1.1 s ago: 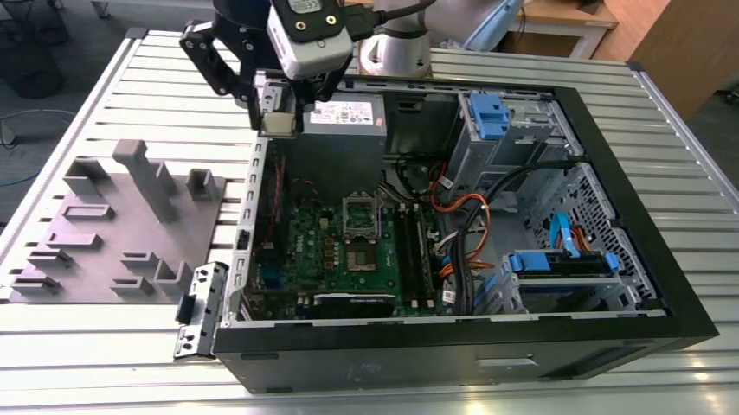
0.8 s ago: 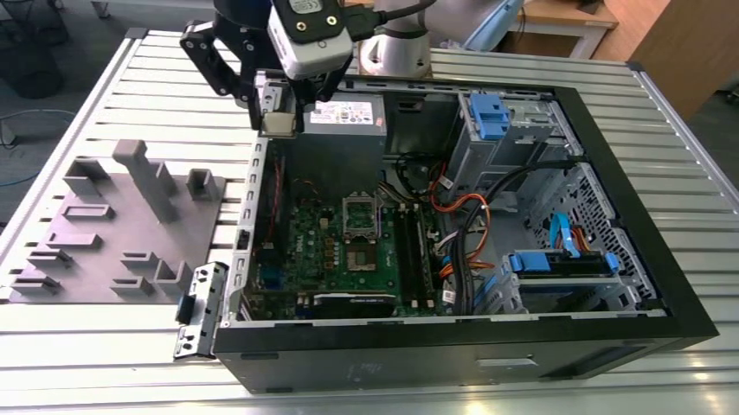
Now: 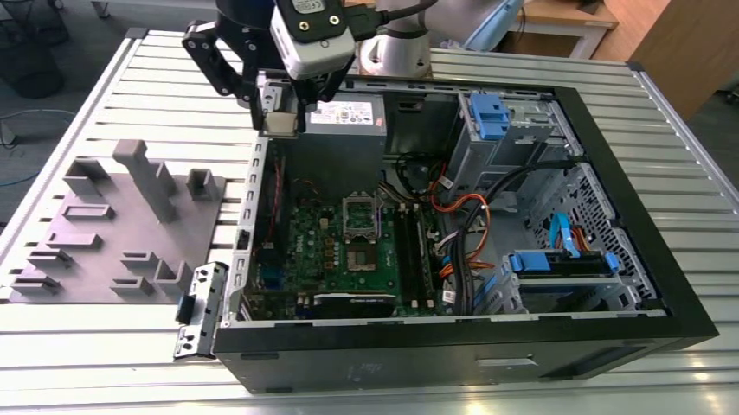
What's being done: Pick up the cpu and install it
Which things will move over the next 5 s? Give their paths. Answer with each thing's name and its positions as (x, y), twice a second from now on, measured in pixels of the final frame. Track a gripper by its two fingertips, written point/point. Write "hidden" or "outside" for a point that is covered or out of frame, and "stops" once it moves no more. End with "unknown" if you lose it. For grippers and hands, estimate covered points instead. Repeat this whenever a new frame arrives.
square silver CPU chip: (279, 123) (281, 124) (283, 124) (284, 124) (286, 124) (293, 125) (304, 125) (315, 126) (326, 126) (336, 127) (345, 130)
gripper: (302, 134)/(265, 132) (305, 134)/(267, 132) (307, 134)/(270, 133) (309, 134)/(272, 133) (309, 134)/(272, 133) (309, 134)/(272, 133) (315, 134)/(278, 133) (327, 134)/(290, 133) (343, 135)/(307, 133) (360, 135)/(324, 134) (374, 137)/(338, 135)

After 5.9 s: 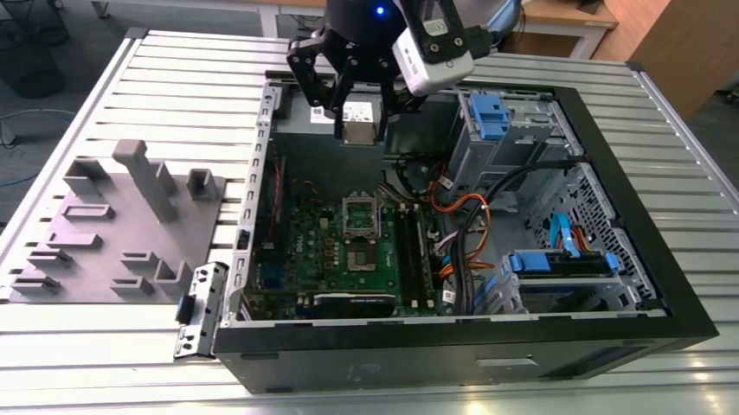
square silver CPU chip: (359, 134) (359, 134) (359, 134) (359, 137) (358, 139) (358, 141) (358, 143) (358, 145) (358, 147) (358, 149) (358, 154)
gripper: (379, 141)/(344, 139) (379, 141)/(344, 140) (379, 142)/(344, 141) (379, 146)/(344, 144) (378, 148)/(344, 147) (378, 148)/(344, 147) (378, 149)/(344, 148) (378, 152)/(344, 151) (378, 154)/(344, 153) (377, 157)/(344, 155) (377, 161)/(344, 160)

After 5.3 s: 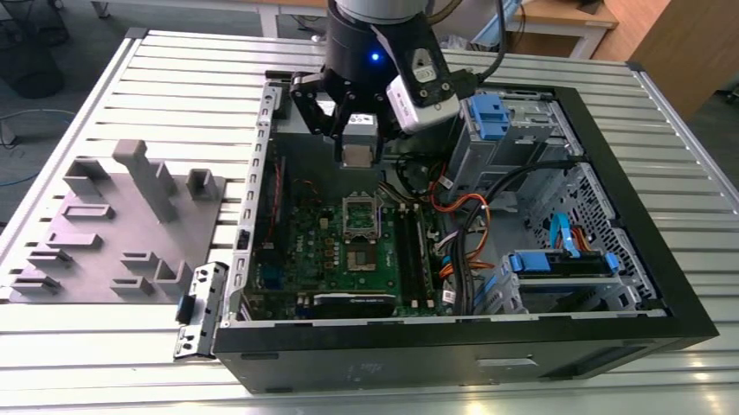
square silver CPU chip: (358, 157) (357, 161) (356, 166) (356, 171) (356, 173) (356, 175) (356, 175) (356, 176) (356, 177) (356, 179) (355, 184)
gripper: (377, 163)/(344, 163) (376, 168)/(344, 167) (376, 173)/(344, 172) (375, 177)/(344, 176) (375, 180)/(344, 179) (375, 182)/(344, 181) (375, 182)/(344, 181) (375, 182)/(344, 181) (374, 183)/(344, 182) (374, 186)/(344, 185) (374, 192)/(344, 191)

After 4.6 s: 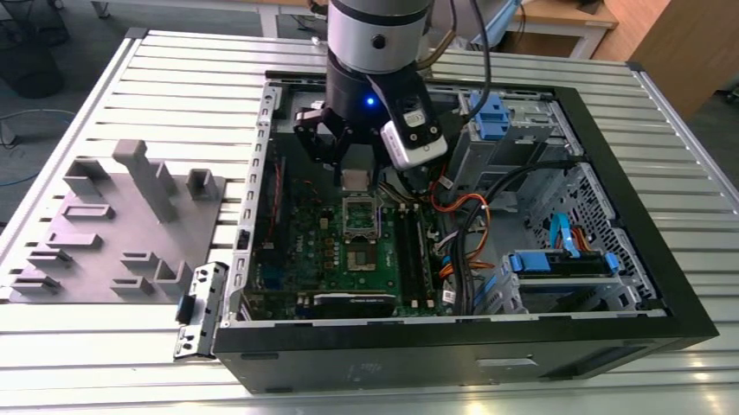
square silver CPU chip: (356, 180) (355, 186) (355, 191) (356, 194) (356, 198) (357, 201) (357, 202) (358, 204) (360, 206) stops
gripper: (374, 187)/(344, 186) (374, 193)/(344, 192) (374, 197)/(344, 197) (375, 202)/(344, 202) (376, 206)/(345, 206) (376, 207)/(345, 207) (376, 208)/(345, 207) (377, 211)/(345, 211) (378, 213)/(347, 213) (382, 213)/(351, 213) (384, 213)/(353, 213)

